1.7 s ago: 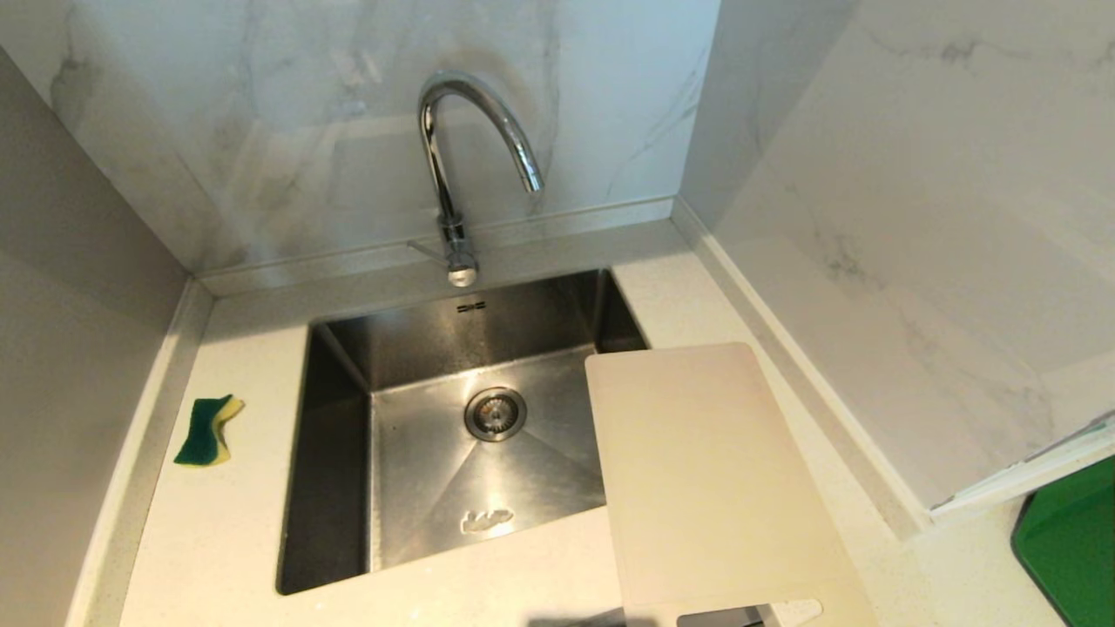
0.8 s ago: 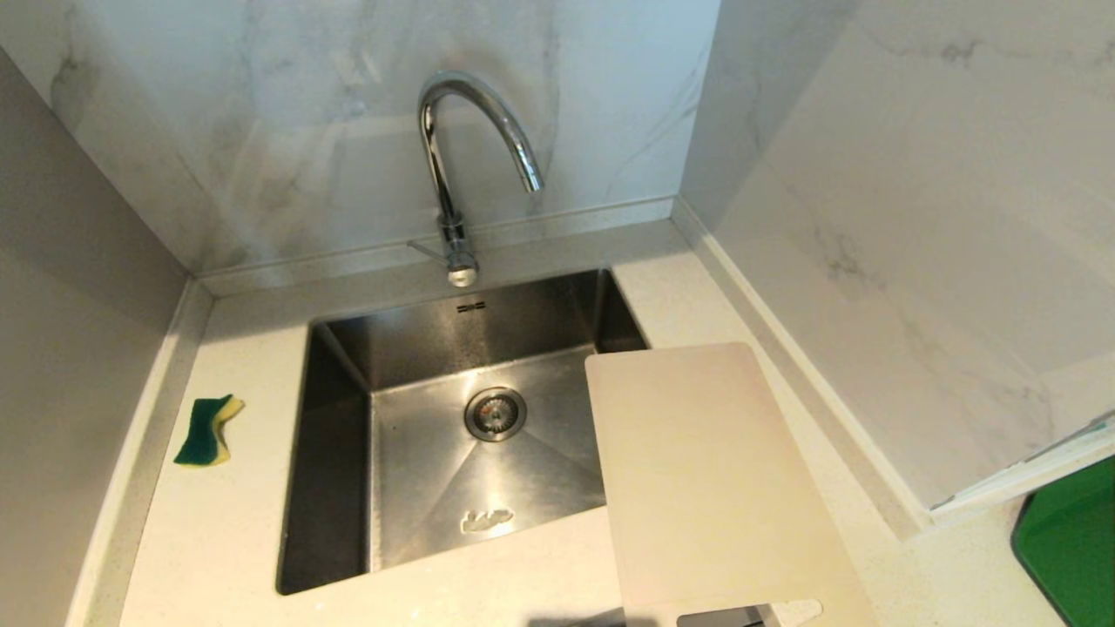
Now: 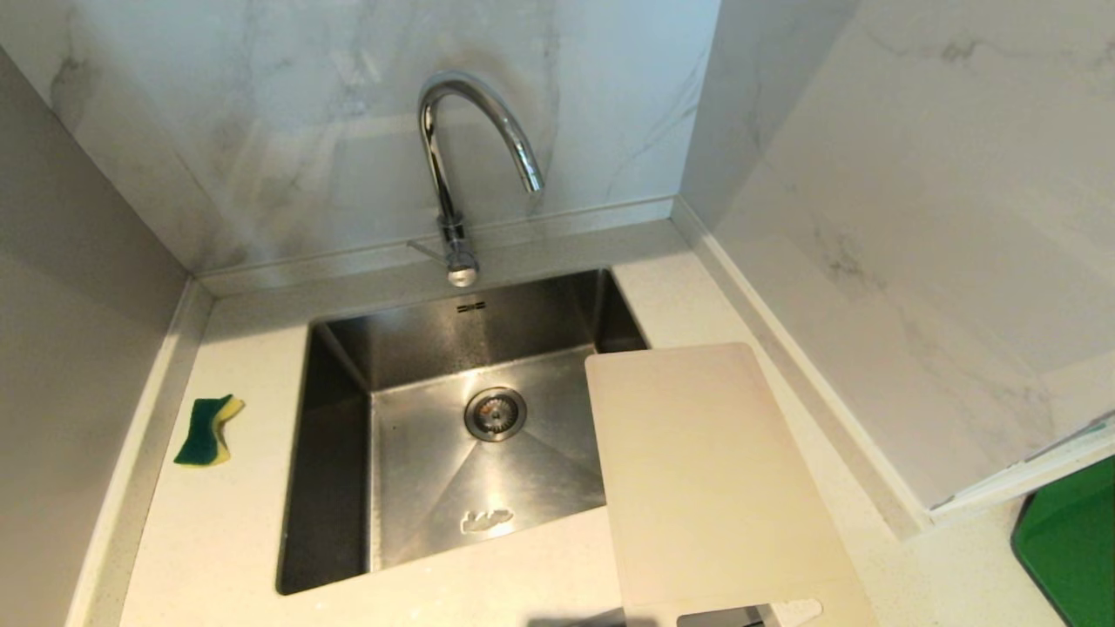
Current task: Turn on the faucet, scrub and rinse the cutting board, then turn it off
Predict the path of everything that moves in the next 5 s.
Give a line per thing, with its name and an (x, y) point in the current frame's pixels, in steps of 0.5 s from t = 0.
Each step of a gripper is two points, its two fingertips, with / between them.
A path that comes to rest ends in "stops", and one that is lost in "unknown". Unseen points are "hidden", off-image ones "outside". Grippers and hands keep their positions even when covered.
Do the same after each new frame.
robot's left gripper: outside outside outside outside (243, 187)/(245, 187) (341, 205)/(343, 205) (363, 205)/(364, 205) (358, 210)/(394, 197) (358, 218)/(415, 182) (354, 230)/(415, 183) (357, 255)/(417, 206)

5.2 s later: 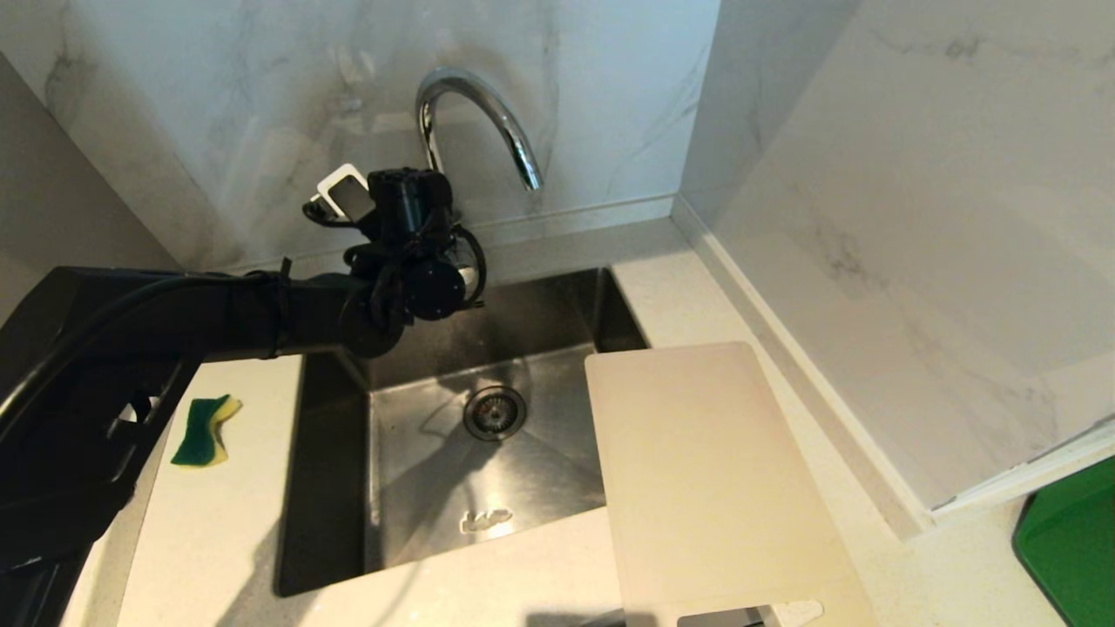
robot's left gripper: (362, 257)/(423, 209) (361, 274)/(426, 232) (365, 278)/(428, 237) (387, 280)/(449, 241) (384, 282)/(441, 239) (372, 281)/(428, 237) (367, 288)/(423, 244) (356, 292)/(412, 248) (356, 296)/(413, 250) (359, 314)/(415, 267) (366, 319)/(423, 273)

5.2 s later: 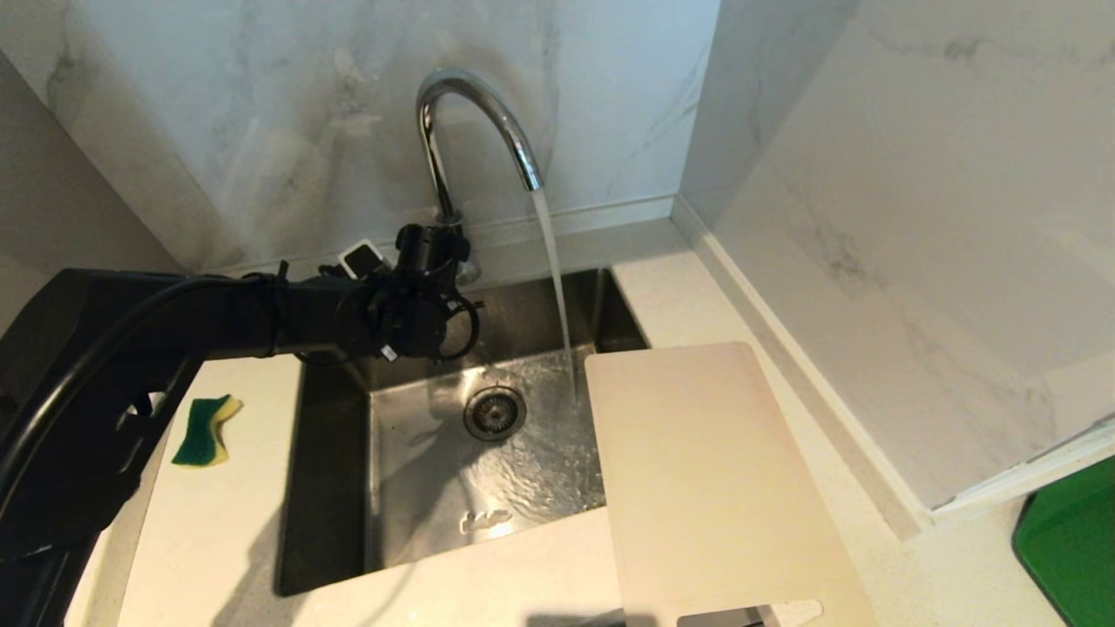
robot's left gripper: (372, 331)/(430, 286) (377, 311)/(436, 262) (354, 282)/(421, 228) (305, 256)/(367, 212) (287, 224)/(290, 221) (246, 318)/(248, 317) (238, 371)/(240, 371) (243, 456)/(245, 456) (221, 504)/(223, 503) (198, 498)/(200, 497) (178, 494)/(180, 493)

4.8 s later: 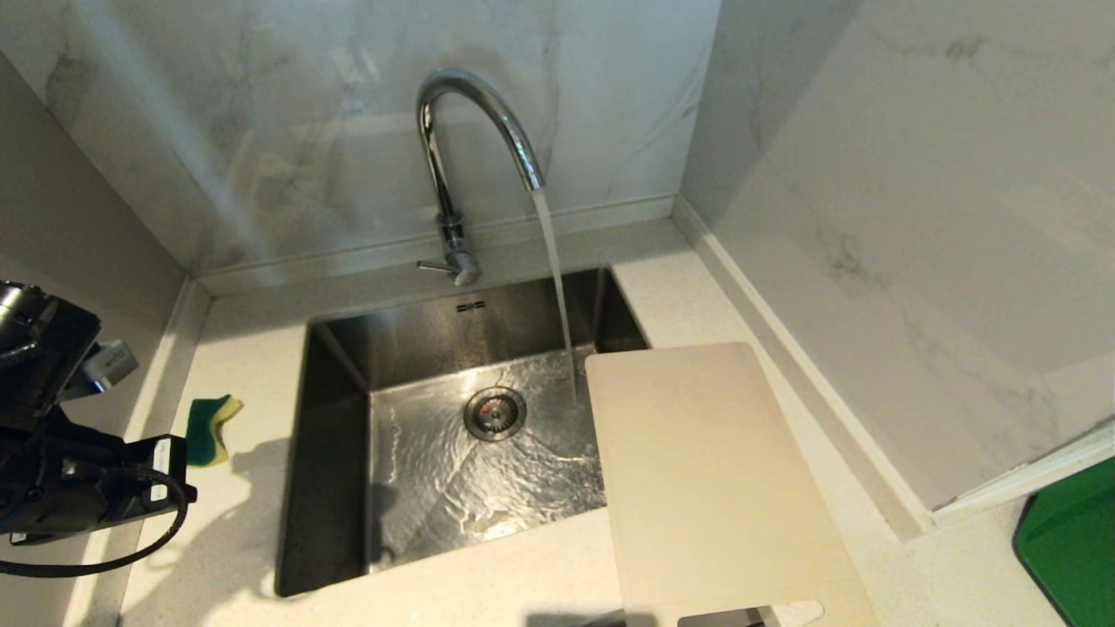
robot's left gripper: (185, 499)/(187, 498) (175, 494)/(177, 493) (187, 500)/(189, 499) (166, 437)/(225, 418) (146, 435)/(226, 409) (164, 420)/(246, 392) (150, 420)/(233, 388) (139, 430)/(219, 396) (157, 434)/(234, 403) (174, 434)/(249, 403) (186, 436)/(259, 404)

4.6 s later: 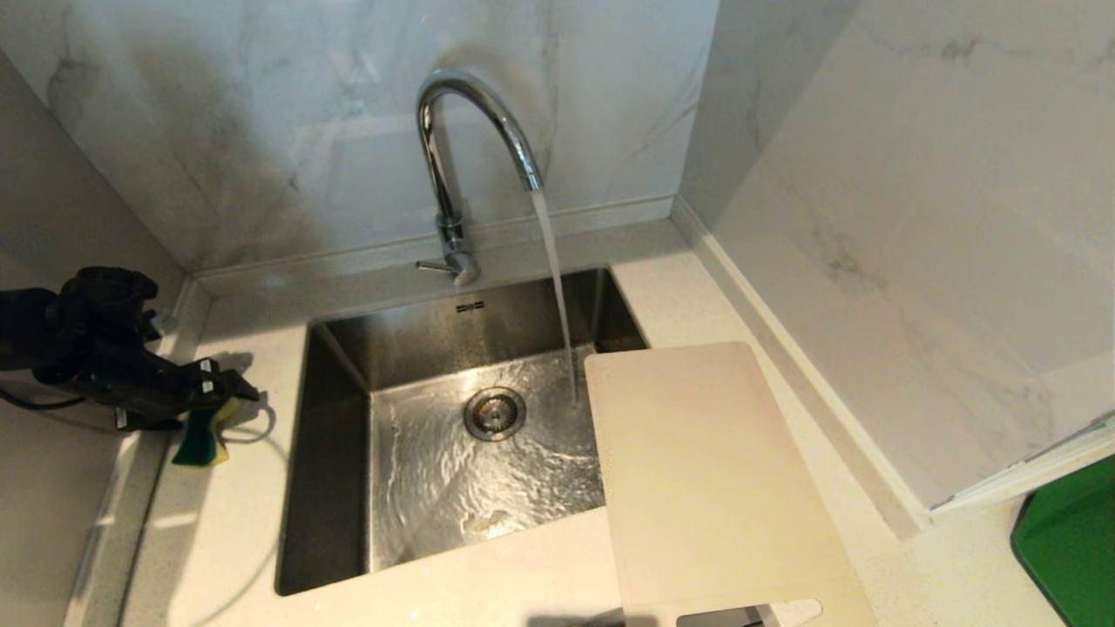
green and yellow sponge: (207, 430) (207, 430) (207, 430) (207, 430) (207, 430) (209, 430) (209, 428) (233, 406) (164, 303) (19, 174) hidden
robot's left gripper: (176, 434)/(251, 404) (189, 436)/(262, 405) (203, 434)/(275, 403) (204, 436)/(275, 404) (197, 444)/(268, 412) (216, 439)/(250, 423) (236, 429)/(238, 428) (243, 392)/(246, 391) (186, 278)/(188, 278) (25, 133)/(28, 132) outside

